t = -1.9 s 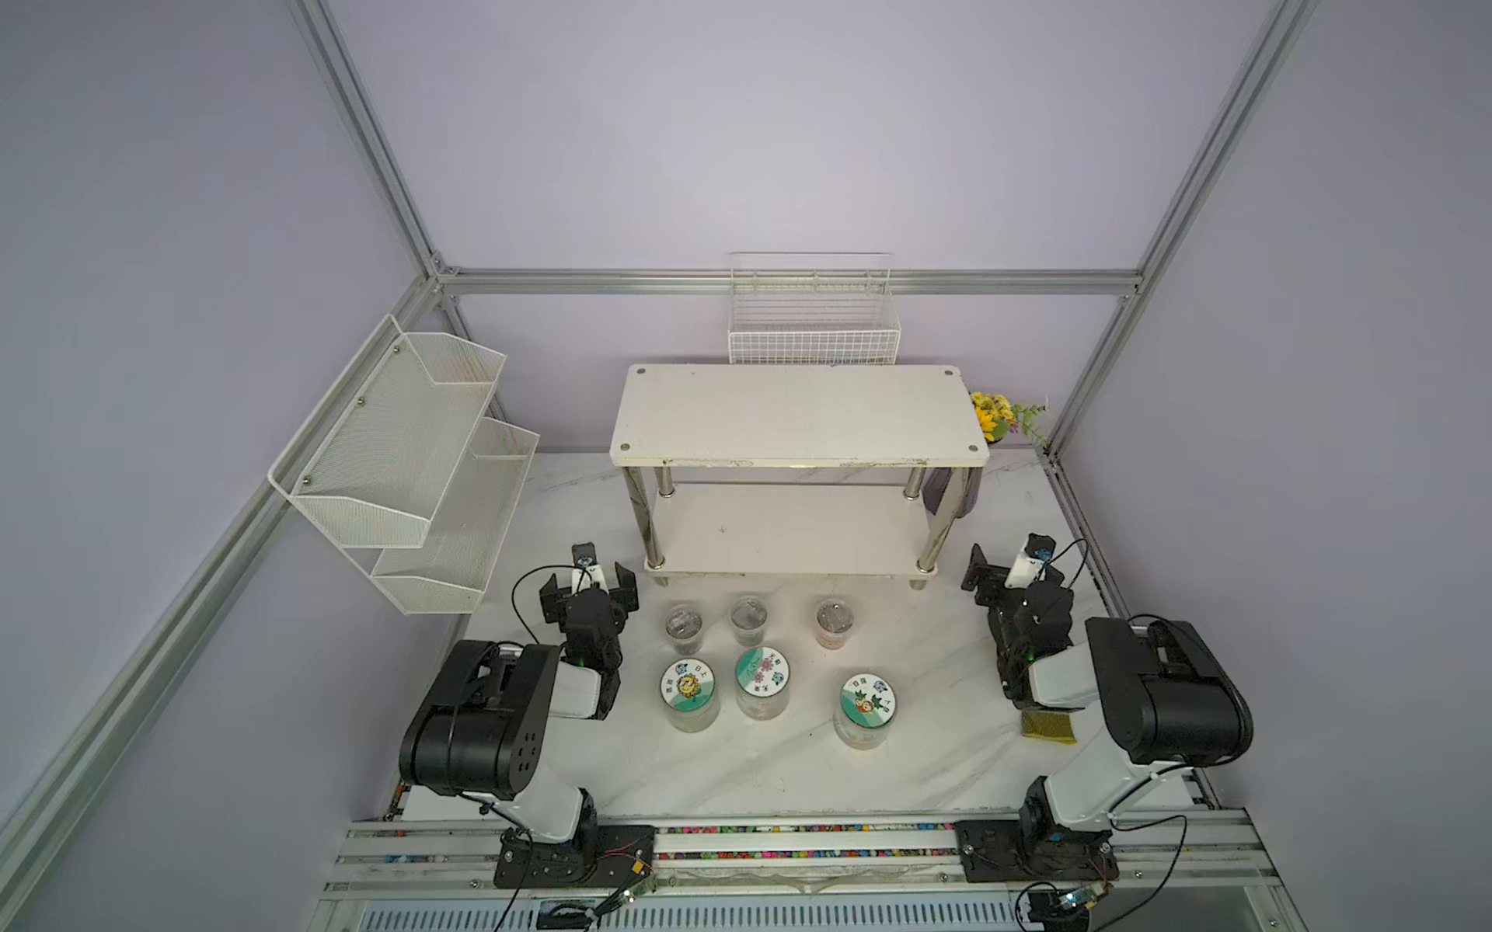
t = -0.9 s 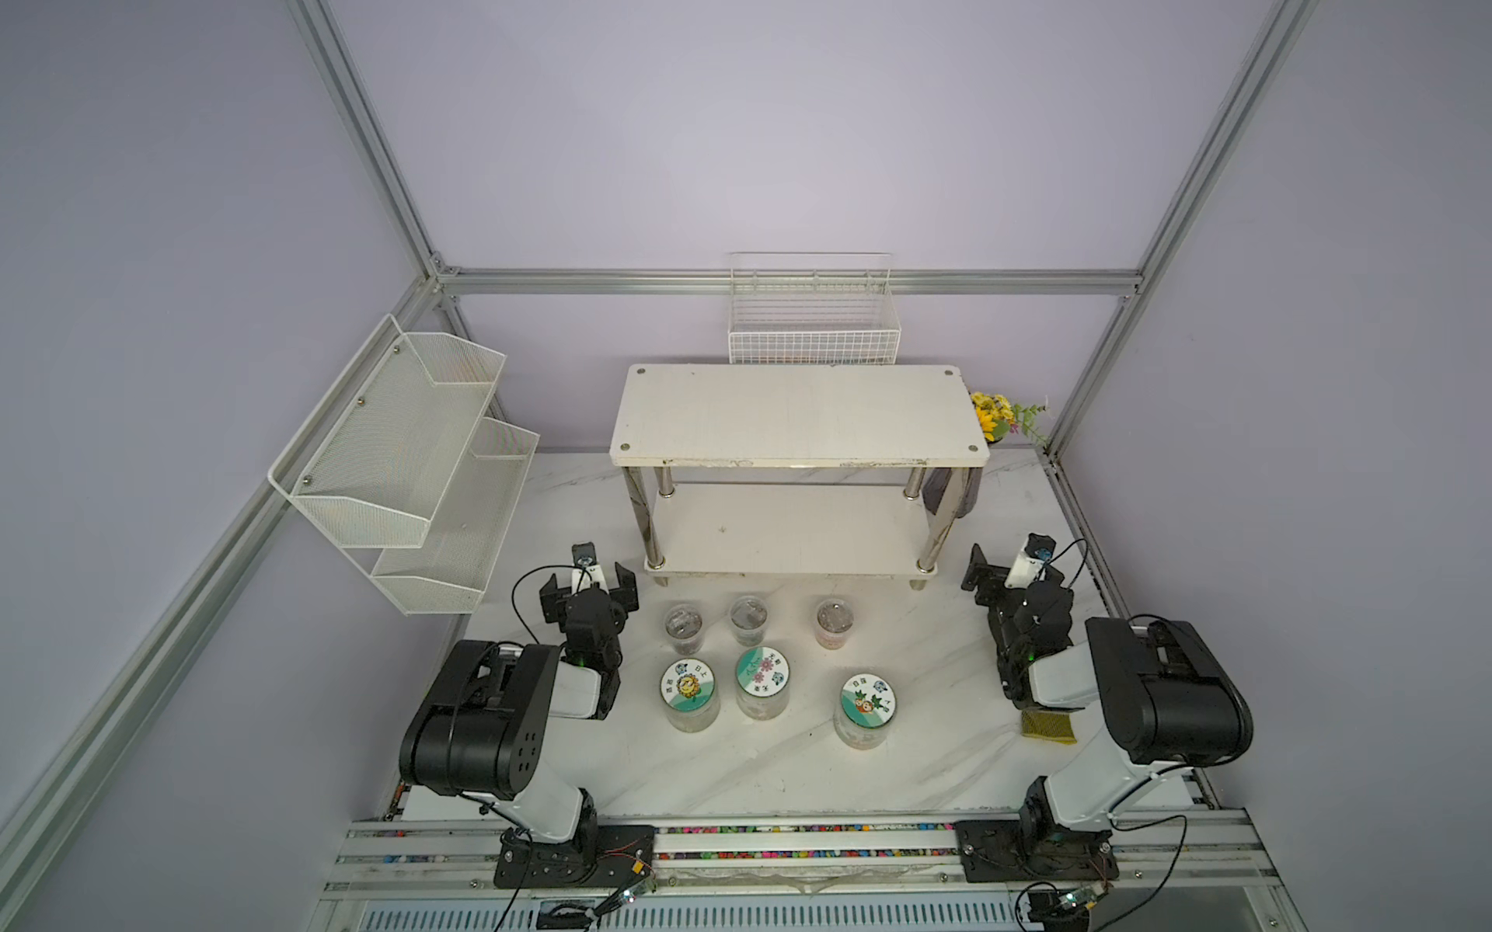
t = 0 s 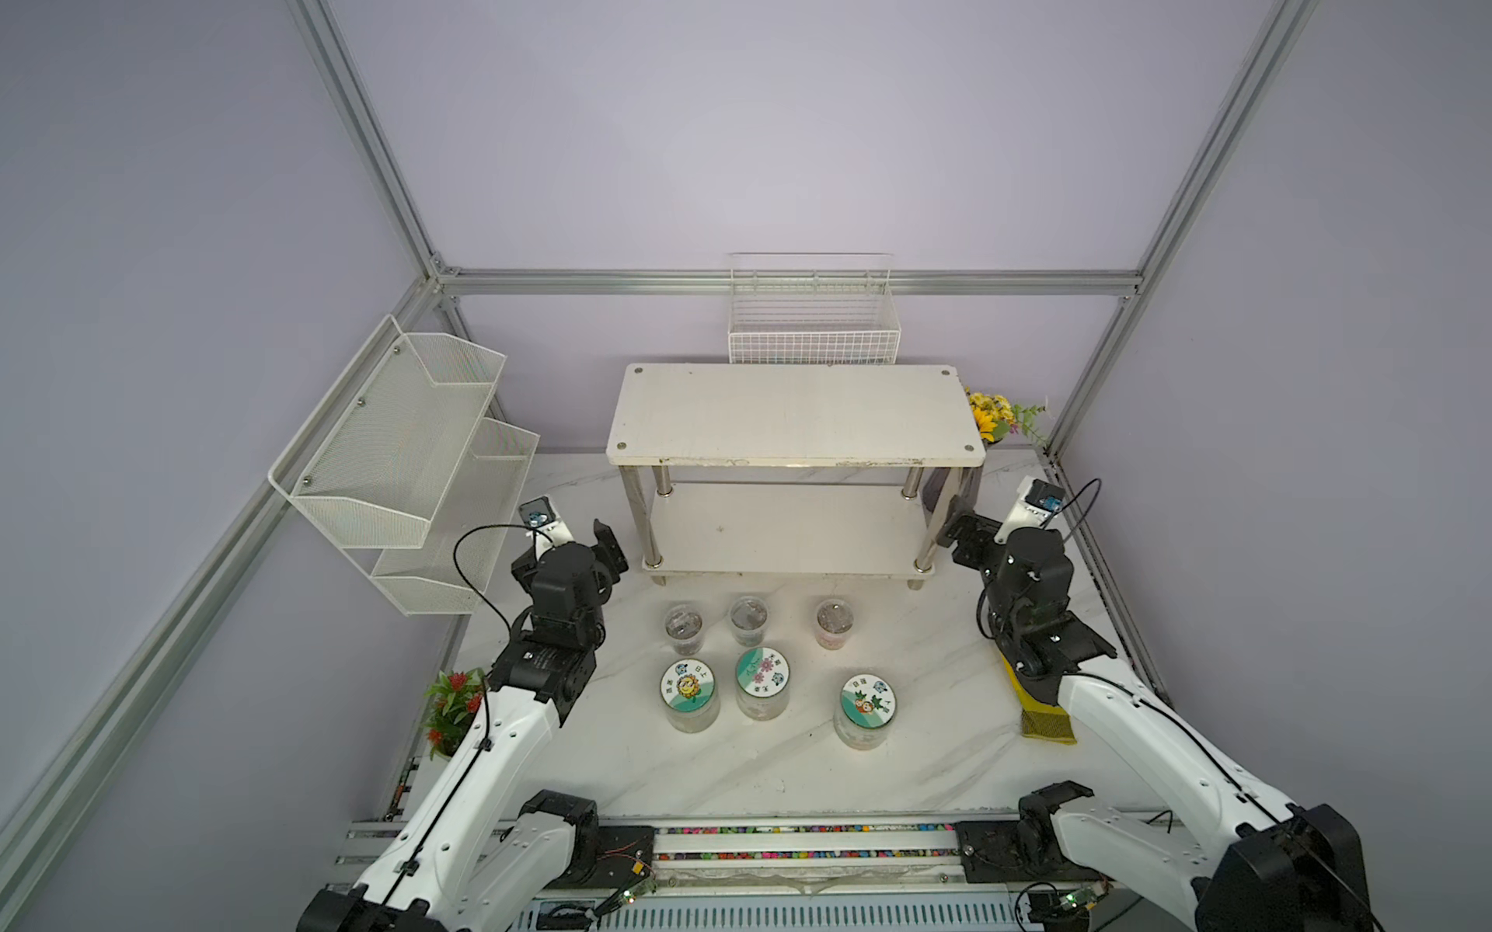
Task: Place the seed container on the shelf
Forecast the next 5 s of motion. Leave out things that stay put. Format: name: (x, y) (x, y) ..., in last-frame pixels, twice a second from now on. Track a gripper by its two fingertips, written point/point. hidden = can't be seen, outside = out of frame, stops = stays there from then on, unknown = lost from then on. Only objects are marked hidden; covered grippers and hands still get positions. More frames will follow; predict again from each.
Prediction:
robot's left gripper: (540, 545)/(597, 524) (566, 634)/(620, 612) (585, 662)/(644, 642) (582, 674)/(647, 655) stops
robot's right gripper: (952, 499)/(1009, 518) (892, 568)/(950, 584) (856, 625)/(917, 638) (835, 676)/(900, 685) (834, 700)/(900, 705) (833, 702)/(899, 707) (833, 695)/(899, 701) (840, 703)/(906, 709) stops

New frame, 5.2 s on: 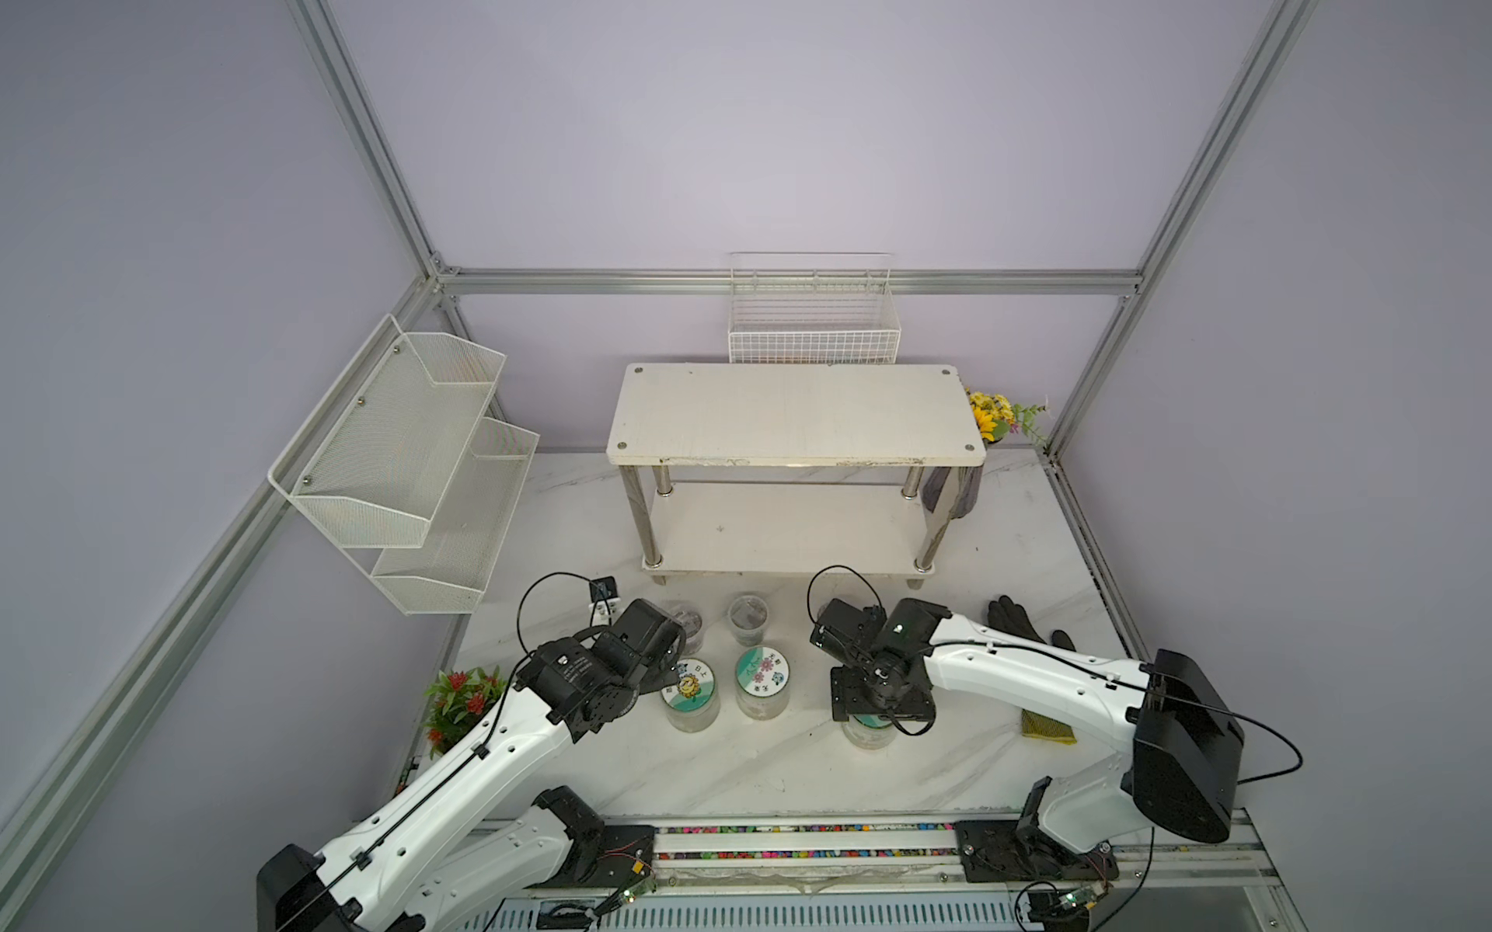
clear seed jar with teal and white floral lid: (870, 711) (870, 685) (854, 671) (839, 664) (827, 668) (818, 672) (811, 678) stops
robot's left gripper: (589, 668)/(658, 653) (592, 651)/(661, 639) (609, 637)/(678, 636) (718, 662)/(770, 708) (753, 657)/(797, 717) (772, 652)/(812, 721) (774, 643)/(816, 711) (779, 643)/(821, 708) (785, 637)/(827, 703) (793, 637)/(828, 694) (796, 632)/(835, 694)
robot's right gripper: (846, 708)/(904, 709) (844, 684)/(905, 684) (837, 666)/(898, 663) (813, 659)/(873, 653) (804, 659)/(860, 655) (796, 665)/(849, 660) (790, 672)/(841, 666) (786, 677)/(835, 670) stops

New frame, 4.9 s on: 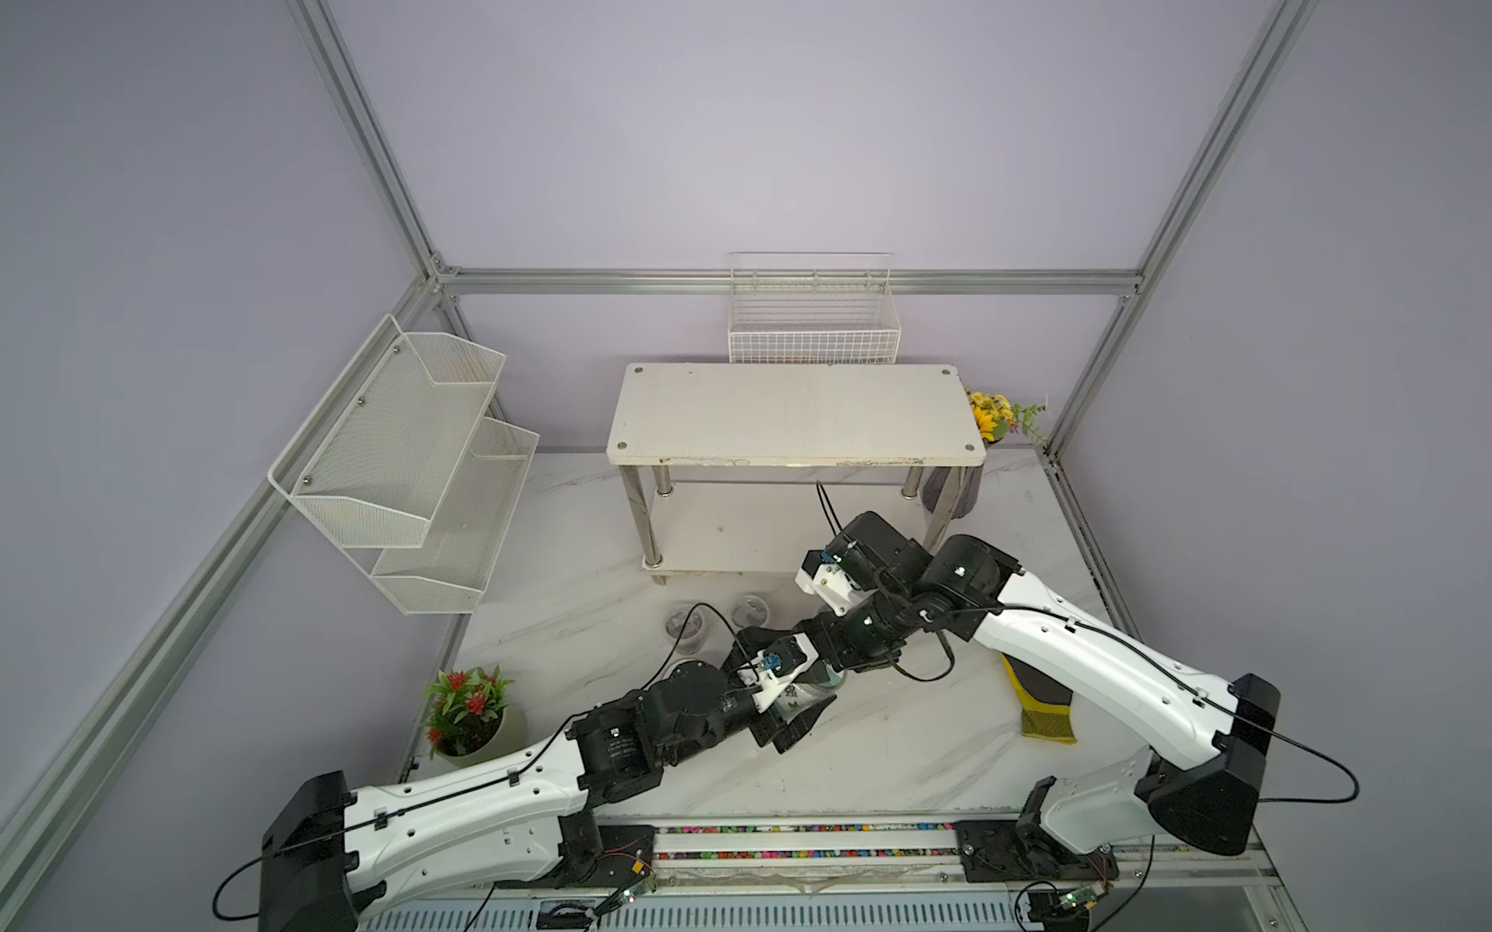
clear seed jar with teal and white floral lid: (802, 685) (802, 685) (802, 685) (793, 685) (793, 685) (793, 685) (793, 685) (786, 685) (777, 681) (765, 650) (754, 602)
robot's left gripper: (794, 634)/(832, 695) (799, 636)/(833, 691) (798, 636)/(832, 691) (788, 638)/(822, 694) (788, 639)/(823, 694) (793, 639)/(826, 694) (791, 639)/(825, 694) (782, 641)/(816, 694) (770, 644)/(805, 697) (753, 614)/(794, 666) (734, 565)/(786, 614)
robot's right gripper: (783, 679)/(831, 669) (782, 681)/(831, 671) (781, 681)/(831, 671) (771, 684)/(820, 675) (771, 684)/(820, 675) (773, 685)/(821, 675) (772, 685)/(822, 675) (779, 662)/(829, 656) (805, 634)/(857, 634) (827, 644)/(883, 645) (838, 674)/(894, 676)

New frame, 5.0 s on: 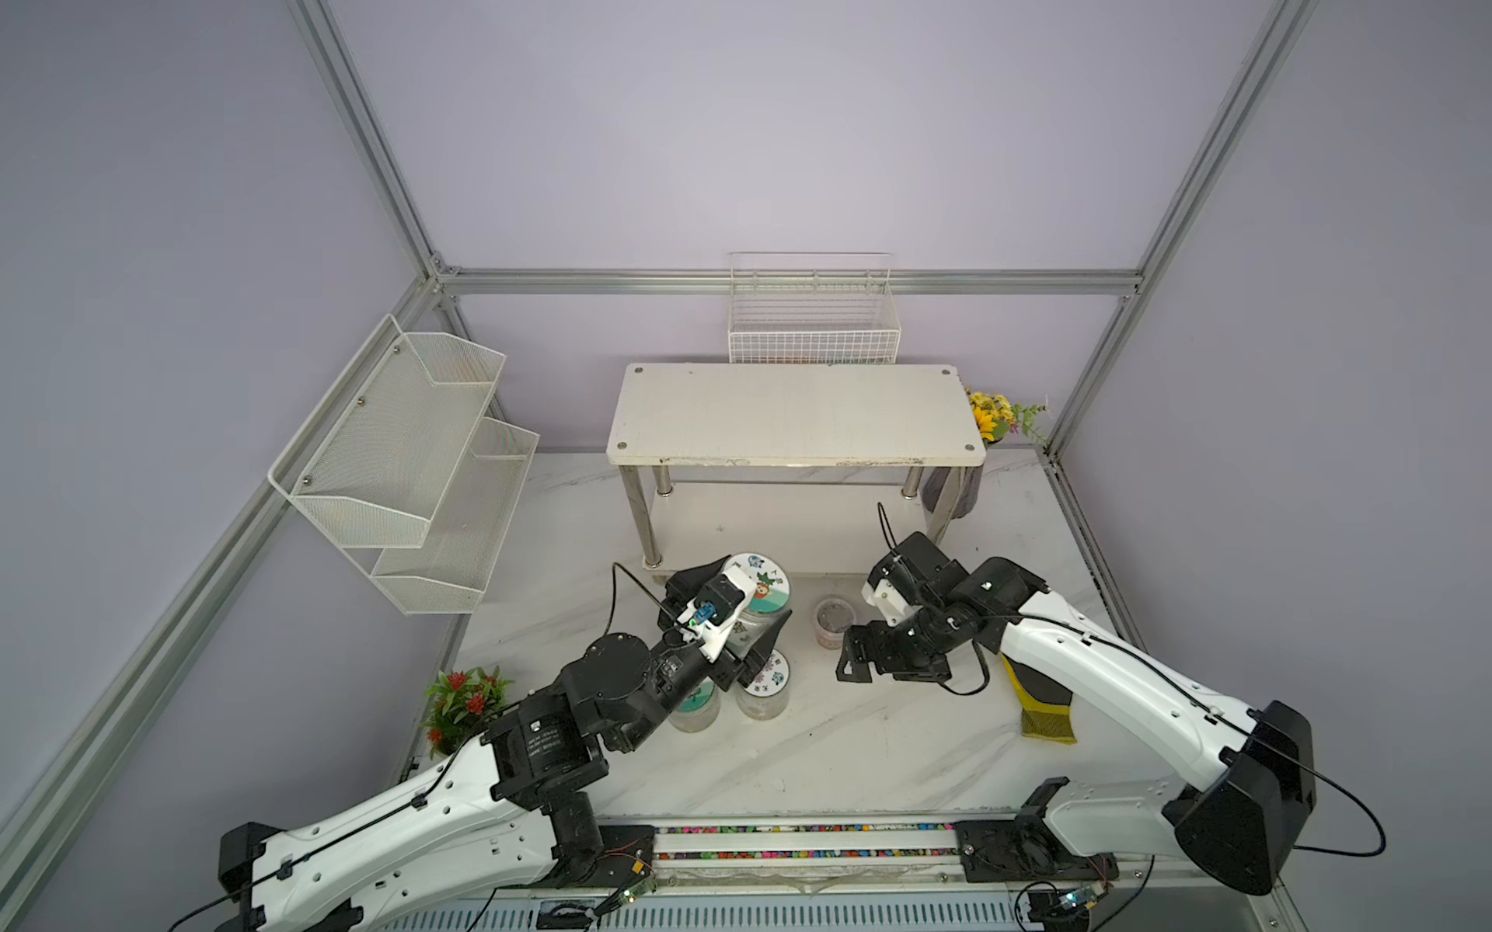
clear seed jar with teal and white floral lid: (753, 599) (720, 494) (662, 396) (660, 394) (681, 384) (699, 382) (711, 387) stops
robot's left gripper: (733, 559)/(786, 607) (687, 459)/(759, 495) (624, 372)/(697, 388) (621, 373)/(684, 381) (646, 356)/(705, 365) (668, 356)/(725, 367) (680, 357)/(737, 369) (682, 360)/(739, 371) (687, 366)/(748, 380) (690, 377)/(754, 392) (665, 377)/(736, 392)

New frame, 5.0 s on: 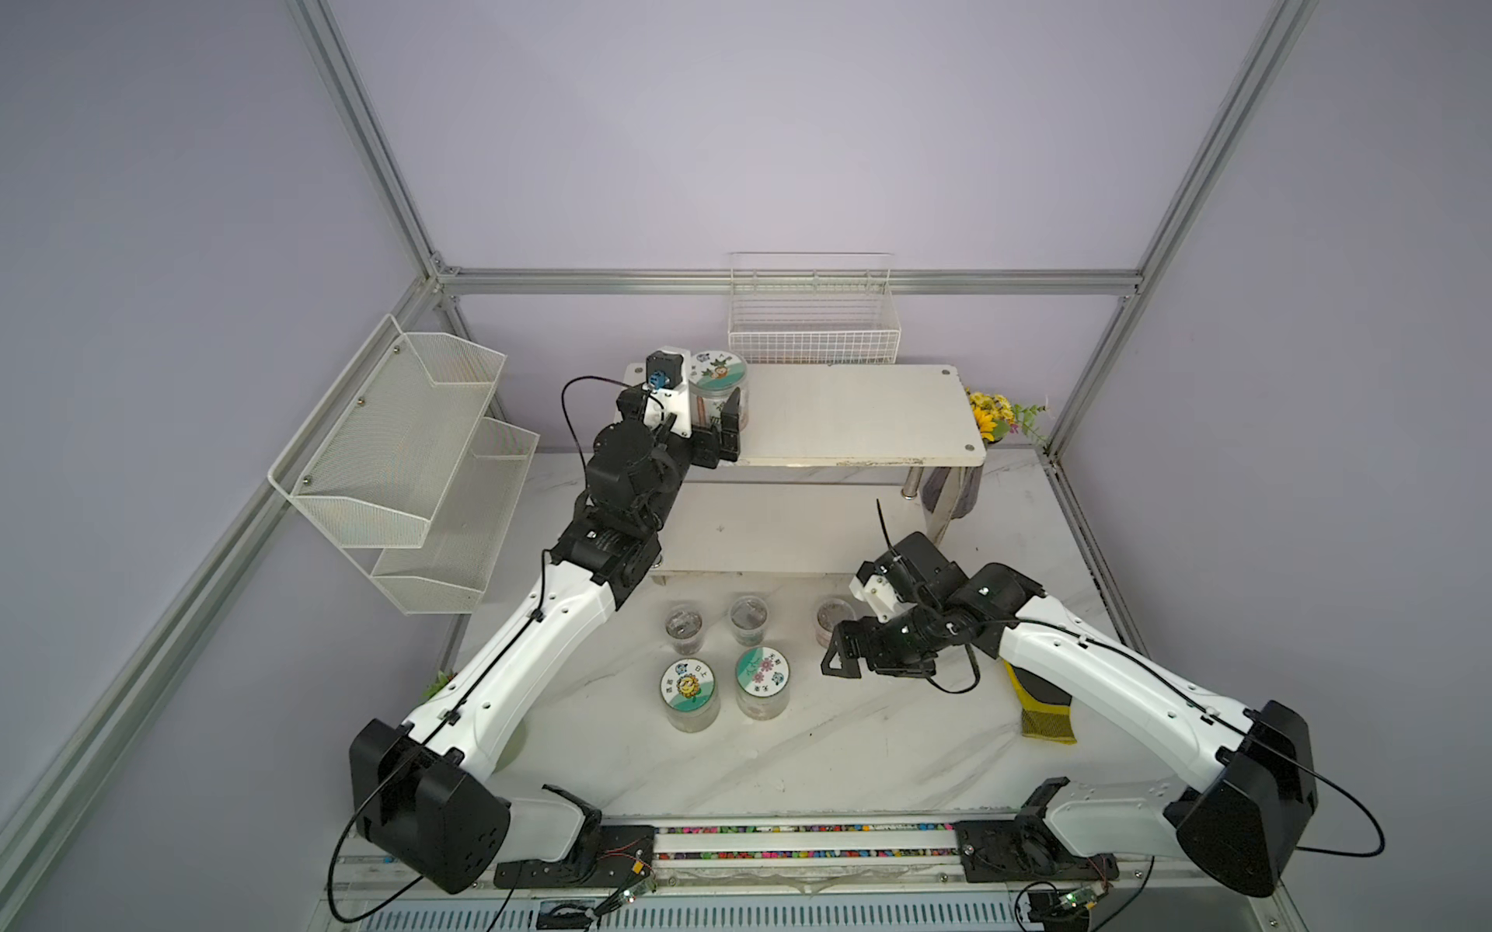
robot's left gripper: (665, 377)/(736, 392) (630, 414)/(701, 427) (595, 514)/(660, 521) (622, 616)/(684, 622) (641, 663)/(707, 676) (645, 684)/(710, 700) (658, 687)/(721, 705) stops

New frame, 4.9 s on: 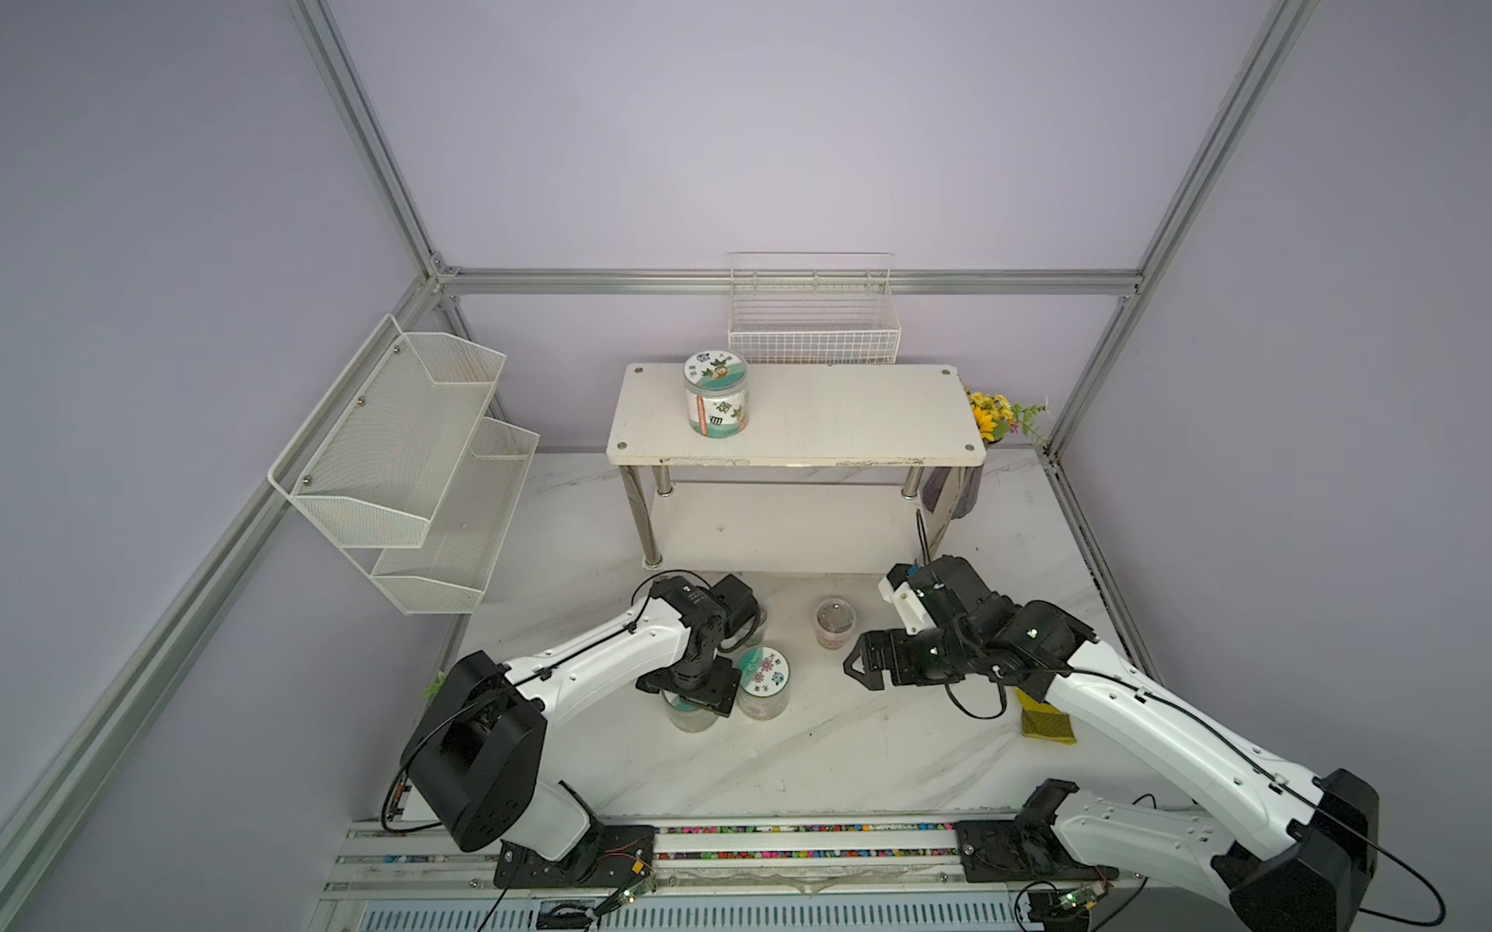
clear seed jar with yellow flower lid: (690, 694) (690, 694) (690, 692) (692, 673) (697, 653) (710, 639) (719, 640) (726, 639) (737, 642) stops
robot's left gripper: (661, 690)/(716, 707) (662, 690)/(715, 706) (664, 688)/(715, 703) (661, 669)/(715, 685) (663, 641)/(718, 663) (665, 625)/(720, 651) (673, 626)/(727, 651) (679, 624)/(734, 649) stops
robot's right gripper: (846, 668)/(898, 665) (846, 668)/(898, 665) (846, 667)/(898, 665) (844, 662)/(896, 658) (837, 672)/(877, 635) (789, 722)/(819, 657) (749, 738)/(780, 663) (731, 717)/(769, 646) (726, 692)/(765, 627) (711, 679)/(751, 617) (703, 673)/(744, 612)

